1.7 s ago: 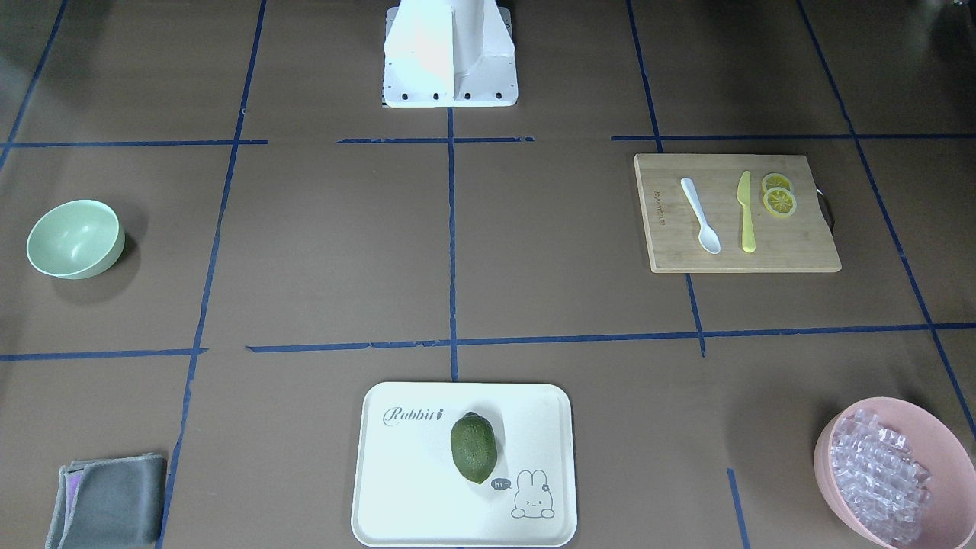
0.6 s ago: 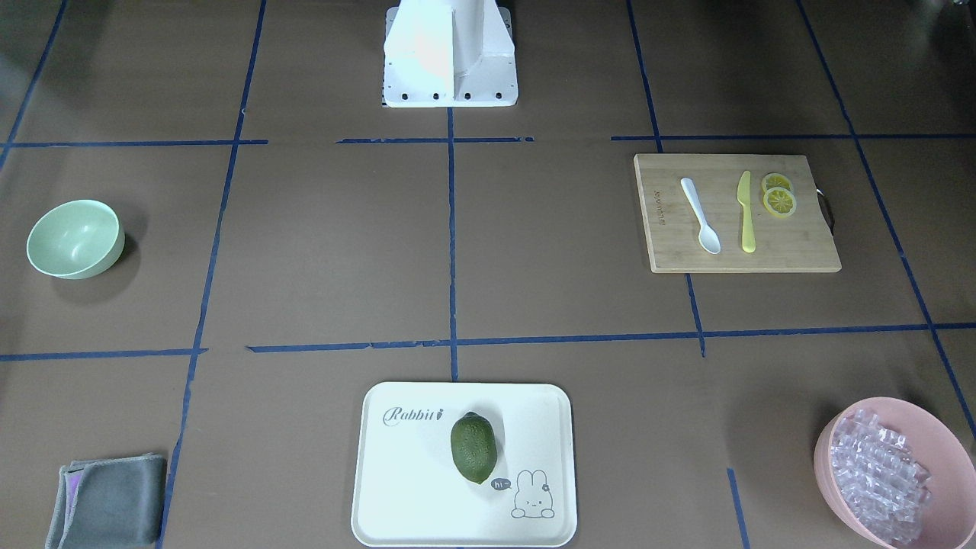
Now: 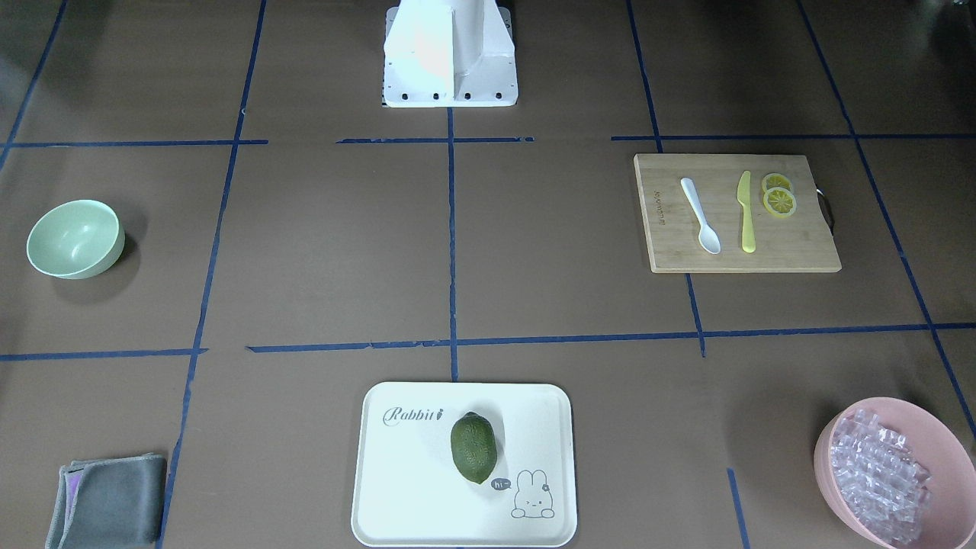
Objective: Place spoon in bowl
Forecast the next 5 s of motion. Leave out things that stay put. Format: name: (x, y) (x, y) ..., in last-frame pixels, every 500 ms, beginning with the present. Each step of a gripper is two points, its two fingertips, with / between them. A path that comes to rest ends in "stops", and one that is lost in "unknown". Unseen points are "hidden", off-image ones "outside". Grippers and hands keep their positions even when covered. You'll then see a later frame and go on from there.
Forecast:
mint green bowl: (75, 239) (75, 239) (75, 239) (75, 239) (75, 239) (75, 239) (75, 239) (100, 236) (145, 230) (190, 224) (276, 221)
robot's right gripper: outside outside outside outside (32, 249)/outside (62, 237)/(11, 240) (64, 235)/(14, 237) (59, 241)/(37, 242) (56, 230)/(54, 231) (147, 229)/(145, 230) (302, 226)/(299, 226)

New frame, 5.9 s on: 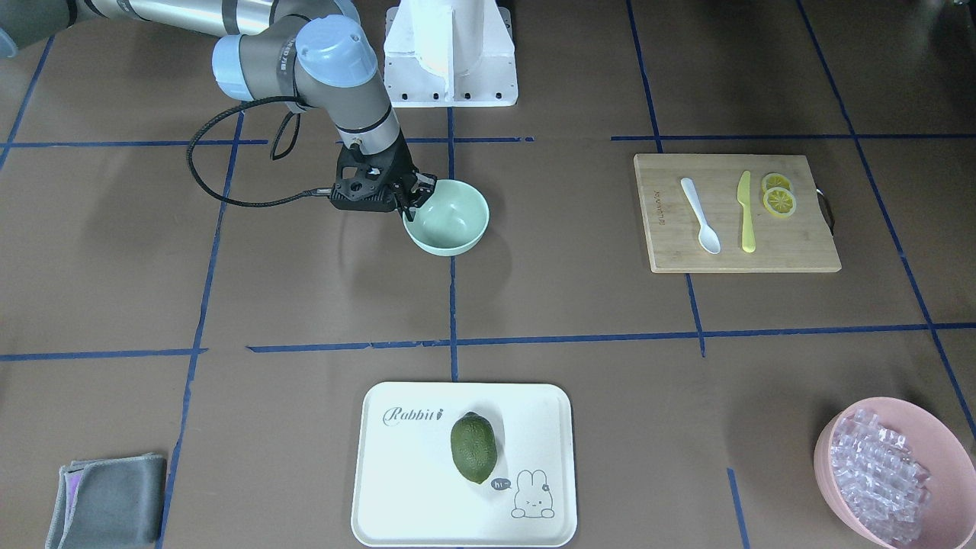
robot's left gripper: outside outside outside outside (920, 180)/(862, 180) (815, 188)/(763, 193) (731, 205)/(684, 211) (717, 215)/(671, 221) (723, 212)/(680, 218) (720, 213)/(685, 218) (715, 215)/(685, 220)
robot's right gripper: (411, 215)/(408, 215) (417, 217)/(414, 217) (436, 213)/(410, 212) (430, 211)/(377, 209) (340, 248)/(279, 250) (234, 272)/(167, 281) (110, 272)/(37, 286) (77, 268)/(4, 282) stops

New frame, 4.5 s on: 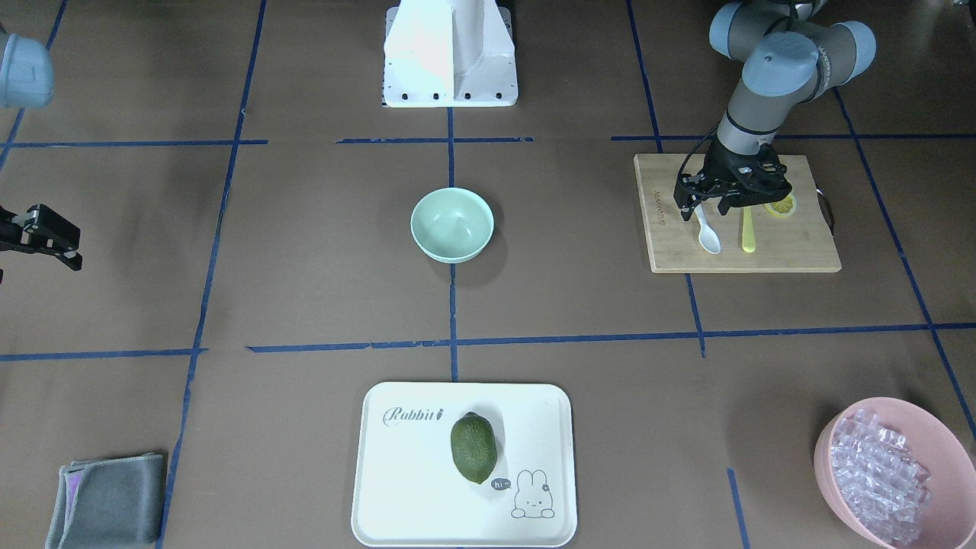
white plastic spoon: (702, 217) (701, 215) (700, 213) (689, 208) (635, 190) (582, 187) (528, 198) (474, 209) (445, 215) stops
robot's left gripper: (720, 213)/(685, 218) (716, 215)/(685, 219) (711, 215)/(689, 219) (699, 206)/(691, 207) (661, 180)/(652, 181) (533, 166)/(525, 167) (459, 181)/(450, 182) (451, 191)/(438, 192) (479, 189)/(430, 193) (607, 199)/(549, 199) (780, 220)/(718, 215)
robot's right gripper: (77, 265)/(4, 280) (76, 265)/(2, 279) (76, 265)/(2, 279) (76, 264)/(2, 278) (58, 259)/outside (29, 246)/outside (23, 244)/outside (20, 245)/outside (15, 244)/outside outside outside

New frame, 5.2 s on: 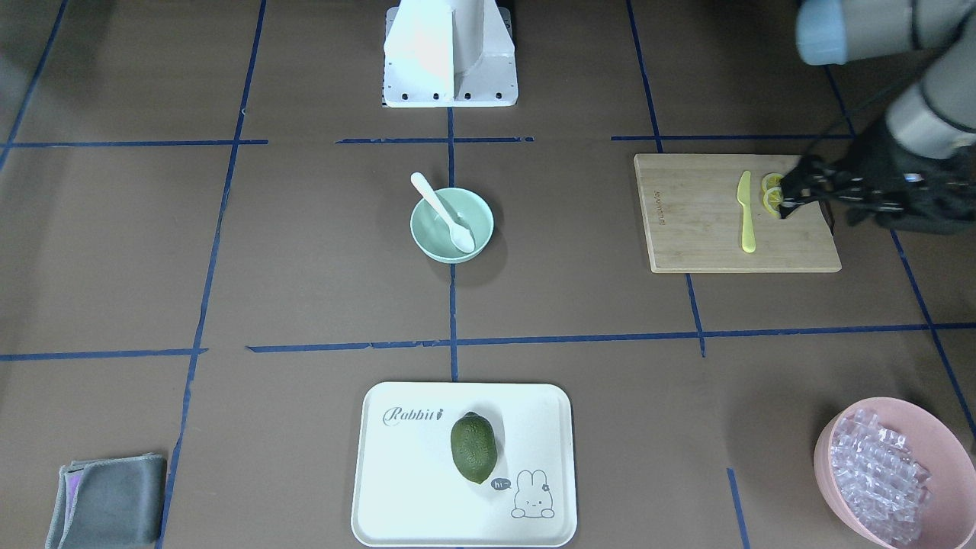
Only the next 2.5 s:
robot's left gripper: (848, 222)/(785, 215) outside/(950, 223) outside outside stops

